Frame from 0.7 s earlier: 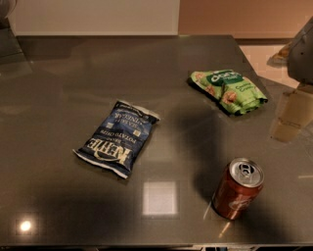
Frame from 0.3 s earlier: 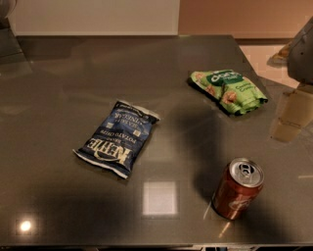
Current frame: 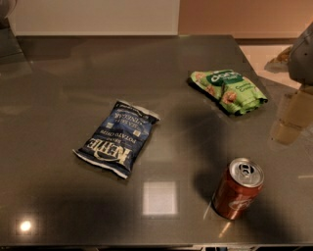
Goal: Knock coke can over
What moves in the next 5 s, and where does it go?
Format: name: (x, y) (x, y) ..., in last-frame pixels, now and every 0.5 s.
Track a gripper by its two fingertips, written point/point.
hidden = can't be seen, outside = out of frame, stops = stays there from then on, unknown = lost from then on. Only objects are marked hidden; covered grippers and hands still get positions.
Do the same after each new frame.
red coke can: (238, 189) (238, 189) (238, 189) (238, 189) (238, 189) (236, 184) (233, 178) (228, 165) (223, 151) (221, 142) (225, 138)
robot gripper: (266, 68)/(279, 142) (263, 82)/(287, 165) (254, 99)/(283, 190) (243, 117)/(273, 216) (236, 128)/(264, 229) (231, 148)/(244, 207) (227, 151)/(231, 194) (222, 141)/(224, 179) (217, 126)/(220, 164) (215, 118)/(220, 156) (220, 117)/(227, 153)

